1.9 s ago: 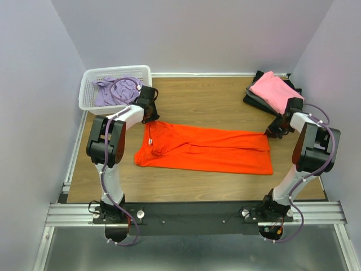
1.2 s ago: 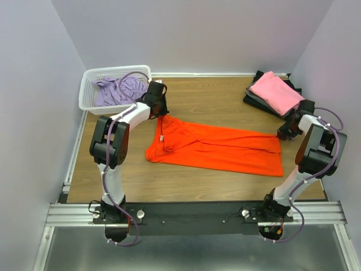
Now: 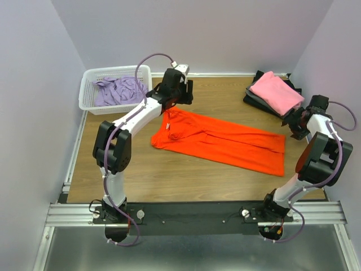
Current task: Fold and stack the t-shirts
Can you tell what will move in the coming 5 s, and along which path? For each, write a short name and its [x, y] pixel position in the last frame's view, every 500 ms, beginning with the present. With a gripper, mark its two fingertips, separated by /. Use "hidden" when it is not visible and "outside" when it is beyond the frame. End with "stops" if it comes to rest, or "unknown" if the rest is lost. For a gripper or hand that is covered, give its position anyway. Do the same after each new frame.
robot's left gripper: [180, 96]/[191, 98] [187, 113]/[197, 115] [188, 124]/[196, 126] [193, 126]/[193, 126] [195, 131]/[195, 131] [192, 138]/[201, 140] [182, 116]/[192, 117] [177, 122]/[187, 122] [180, 117]/[189, 117] [181, 106]/[190, 106] [179, 104]/[188, 104]
robot's right gripper: [283, 126]/[291, 136] [279, 132]/[287, 142] [277, 134]/[285, 143] [277, 134]/[285, 144] [275, 136]/[282, 146] [272, 137]/[280, 146] [266, 130]/[275, 138] [257, 128]/[266, 135] [252, 132]/[260, 140] [250, 140]/[258, 148] [253, 133]/[263, 141]

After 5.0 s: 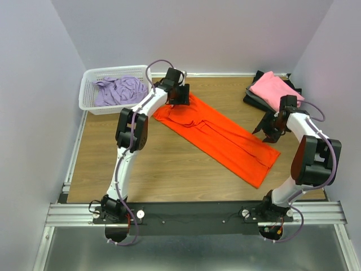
orange t-shirt: [218, 138] [218, 138] [218, 134] [216, 134] [212, 135] [209, 135] [209, 135] [208, 133] [203, 130] stops
robot's left gripper: [179, 104]/[188, 104] [174, 116]/[184, 115] [178, 112]/[187, 112] [181, 105]/[190, 105] [180, 101]/[189, 102] [178, 100]/[187, 101] [186, 111]/[195, 111] [187, 107]/[195, 108] [188, 102]/[196, 103] [188, 101]/[196, 102] [186, 85]/[195, 86]
robot's right gripper: [253, 133]/[263, 141] [250, 138]/[259, 145] [244, 143]/[254, 150] [237, 148]/[246, 155] [224, 154]/[233, 161] [226, 145]/[236, 151] [232, 159]/[239, 163] [229, 170]/[235, 173] [212, 168]/[217, 170] [207, 165]/[215, 168] [214, 158]/[227, 160]

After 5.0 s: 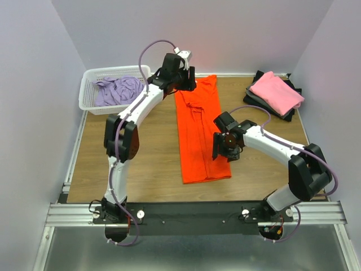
orange t-shirt: [201, 129] [201, 129] [201, 129] [201, 129] [201, 129] [201, 129] [201, 129] [201, 129] [201, 129] [200, 124] [200, 118]
robot's left gripper: [186, 85]/[195, 86] [176, 121]/[188, 122] [171, 158]/[182, 158] [177, 170]/[188, 170] [181, 179]/[191, 179] [182, 185]/[189, 185] [182, 183]/[189, 183] [186, 182]/[186, 182] [187, 183]/[187, 183] [188, 166]/[188, 166] [185, 147]/[185, 147]
robot's right gripper: [214, 158]/[227, 160] [225, 164]/[239, 166] [225, 172]/[236, 173] [227, 173]/[232, 174] [227, 175]/[229, 176] [228, 176]/[229, 176] [228, 176]/[229, 176] [228, 176]/[228, 176] [230, 176]/[230, 176] [226, 159]/[226, 159] [225, 143]/[225, 143]

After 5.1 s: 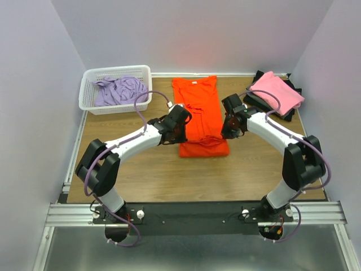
orange t-shirt: [200, 117] [199, 112] [199, 110] [199, 110] [199, 109] [199, 109] [199, 109] [199, 109] [199, 109] [199, 109] [201, 114]
robot's left gripper: [184, 141]/[184, 141] [181, 121]/[181, 121] [181, 116]/[181, 116] [171, 109]/[185, 108] [173, 124]/[187, 124] [171, 138]/[185, 137] [174, 139]/[187, 139] [176, 141]/[184, 141] [179, 143]/[184, 142] [183, 142]/[183, 142] [186, 138]/[186, 138]
robot's right gripper: [224, 137]/[224, 137] [222, 121]/[222, 121] [221, 113]/[221, 113] [213, 100]/[222, 103] [217, 122]/[227, 125] [219, 135]/[228, 138] [222, 138]/[225, 139] [222, 138]/[224, 139] [222, 138]/[224, 139] [223, 138]/[223, 138] [227, 136]/[227, 136]

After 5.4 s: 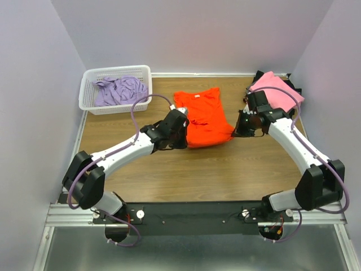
orange t-shirt: [202, 118] [208, 130] [211, 134] [209, 133] [207, 130] [206, 127] [204, 124] [203, 122] stops
robot's left gripper: [187, 145]/[187, 145] [193, 157]/[193, 157] [192, 148]/[192, 148] [185, 137]/[185, 137] [183, 126]/[183, 126] [181, 117]/[181, 117] [173, 85]/[186, 84] [168, 113]/[180, 112] [172, 117]/[183, 117] [175, 122]/[181, 121] [179, 123]/[182, 123]
robot's right gripper: [233, 135]/[233, 135] [241, 142]/[241, 142] [240, 136]/[240, 136] [233, 125]/[233, 125] [229, 117]/[229, 117] [225, 112]/[225, 112] [217, 89]/[227, 93] [219, 103]/[231, 109] [218, 109]/[229, 115] [216, 114]/[226, 119] [212, 114]/[220, 118]

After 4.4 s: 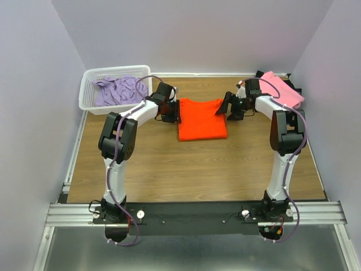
orange t-shirt: [202, 120] [202, 120] [203, 120] [209, 109] [230, 90] [248, 78] [266, 73] [276, 73] [278, 81] [278, 87] [279, 88]
robot's left gripper: [175, 122]/[181, 122] [178, 123]/[181, 123] [178, 122]/[187, 121] [176, 112]/[188, 112] [171, 128]/[183, 127] [170, 130]/[183, 129] [170, 131]/[182, 130] [169, 132]/[182, 130] [169, 132]/[182, 131] [170, 128]/[183, 127] [171, 115]/[185, 115]
robot's right gripper: [216, 114]/[227, 119] [213, 114]/[222, 118] [212, 118]/[212, 118] [218, 100]/[218, 100] [238, 75]/[238, 75] [254, 69]/[254, 69] [277, 66]/[277, 66] [288, 62]/[288, 62] [287, 78]/[287, 78] [295, 85]/[306, 96] [282, 92]/[296, 101]

